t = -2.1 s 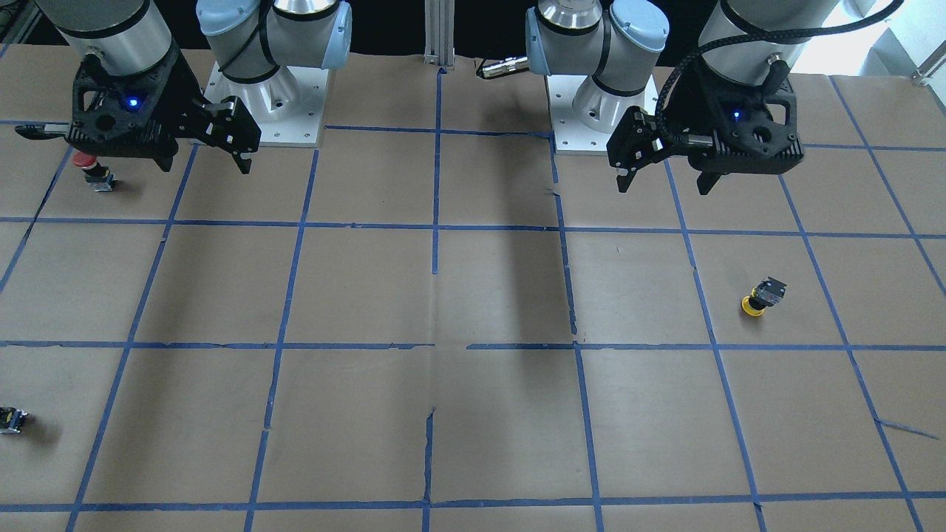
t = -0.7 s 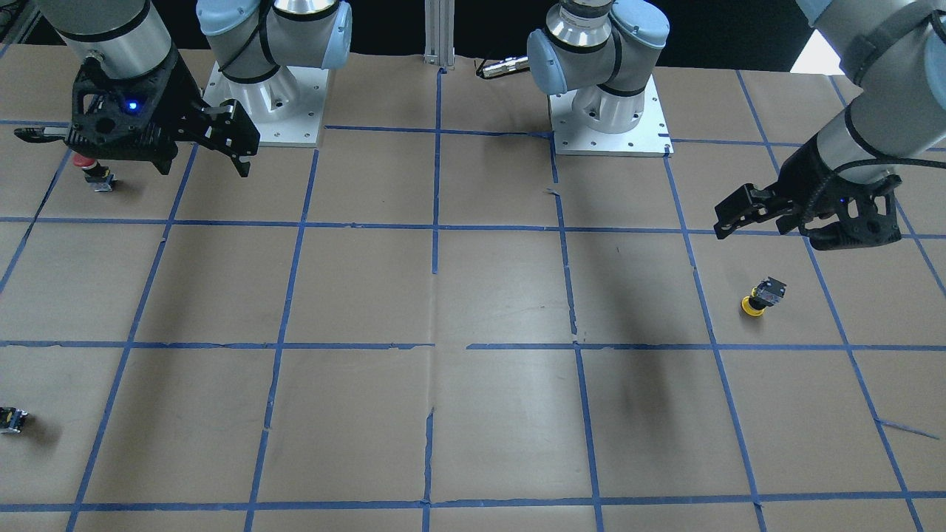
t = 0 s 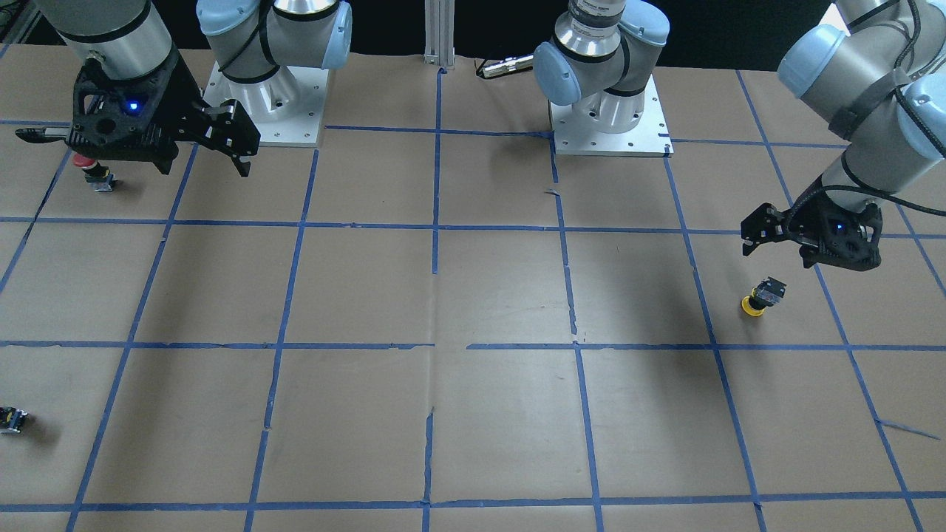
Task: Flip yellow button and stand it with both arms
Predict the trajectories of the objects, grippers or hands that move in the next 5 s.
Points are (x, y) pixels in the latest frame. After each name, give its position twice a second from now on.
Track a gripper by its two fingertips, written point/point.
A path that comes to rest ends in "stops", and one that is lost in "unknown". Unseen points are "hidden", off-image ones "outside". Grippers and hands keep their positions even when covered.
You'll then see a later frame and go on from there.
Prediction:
yellow push button: (763, 297) (763, 297) (763, 297) (763, 297) (763, 297) (733, 295) (696, 292) (619, 277) (531, 235) (479, 170) (426, 106)
robot's left gripper: (799, 262)/(744, 252) (807, 286)/(755, 270) (793, 296)/(747, 274) (789, 299)/(746, 278) (787, 301)/(748, 282) (783, 300)/(762, 290) (751, 294)/(729, 283) (620, 277)/(602, 262) (494, 207)/(480, 186) (438, 136)/(429, 110) (421, 96)/(417, 65)
robot's right gripper: (244, 172)/(172, 170) (244, 172)/(172, 170) (244, 172)/(172, 170) (241, 172)/(170, 169) (232, 170)/(163, 162) (230, 169)/(162, 158) (231, 165)/(165, 151) (258, 167)/(205, 147) (286, 162)/(267, 137) (305, 114)/(305, 94) (324, 94)/(328, 75)

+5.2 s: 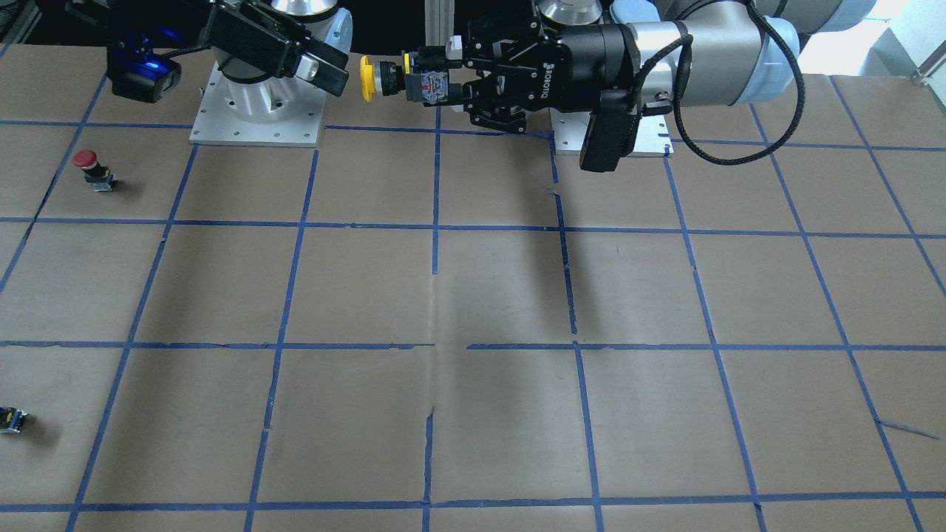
yellow push button: (405, 80) (405, 80) (405, 80) (405, 80) (403, 80) (401, 82) (398, 83) (345, 127) (281, 182) (210, 226) (129, 244)
robot's left gripper: (420, 95)/(416, 64) (420, 97)/(416, 65) (420, 95)/(416, 63) (420, 95)/(416, 63) (420, 97)/(416, 65) (420, 98)/(417, 66) (427, 107)/(421, 56) (446, 135)/(430, 74) (494, 192)/(457, 153) (601, 227)/(545, 213) (664, 218)/(599, 215)
robot's right gripper: (345, 85)/(346, 67) (364, 81)/(361, 62) (368, 87)/(368, 64) (371, 93)/(372, 68) (380, 89)/(380, 74) (382, 85)/(383, 73) (376, 88)/(377, 75) (298, 146)/(303, 133) (246, 197)/(242, 186) (204, 228)/(190, 215) (112, 253)/(96, 236)

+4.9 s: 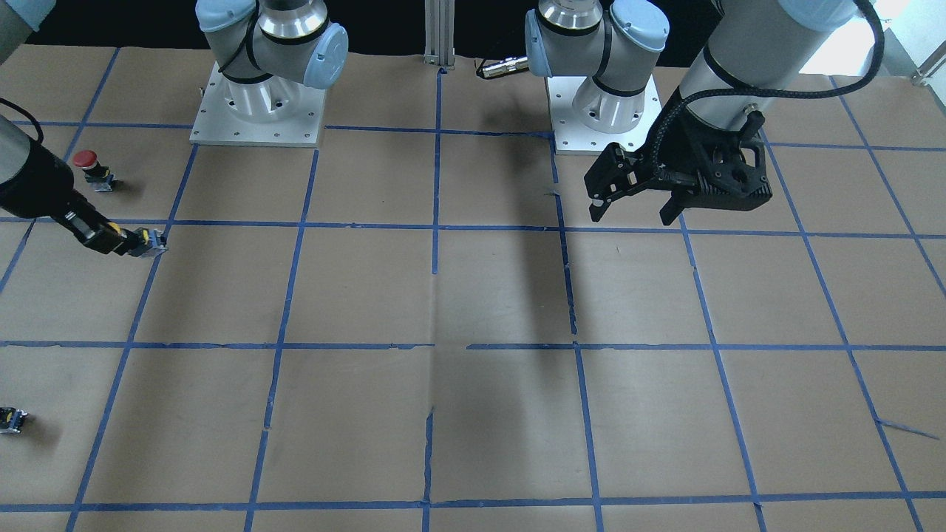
yellow push button: (139, 241) (78, 262) (66, 268) (59, 273) stops
robot's left gripper: (657, 221)/(594, 217) (685, 203)/(615, 203) (670, 201)/(601, 197) (669, 201)/(600, 195) (669, 200)/(599, 193) (671, 198)/(601, 191) (678, 196)/(607, 188) stops
robot's right gripper: (127, 248)/(111, 231) (63, 270)/(48, 250) (44, 288)/(31, 267) (39, 292)/(28, 271) (47, 288)/(36, 267) (50, 286)/(39, 265) (51, 292)/(31, 252) (55, 276)/(26, 230) (75, 257)/(32, 218) (146, 236)/(87, 207) (252, 188)/(184, 174)

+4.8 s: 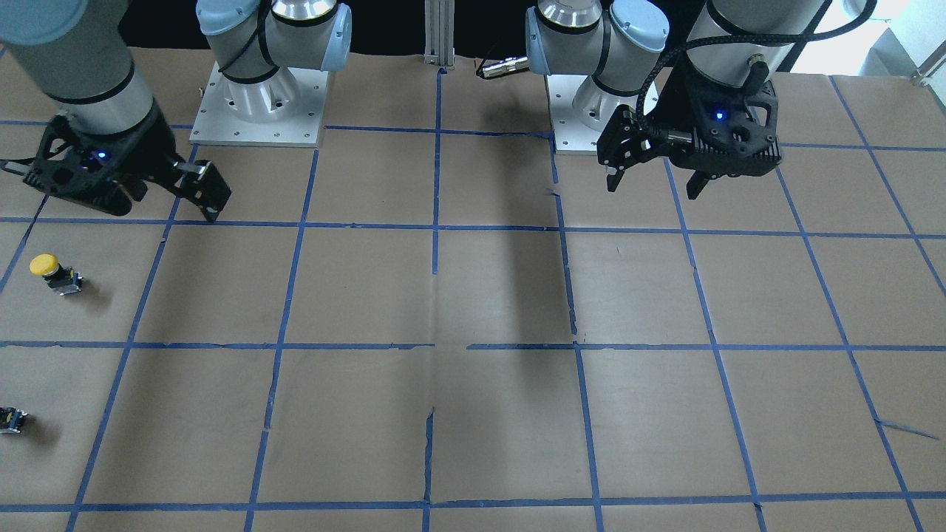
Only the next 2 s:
robot's right gripper: (212, 215)/(146, 195) (270, 162)/(203, 151) stops

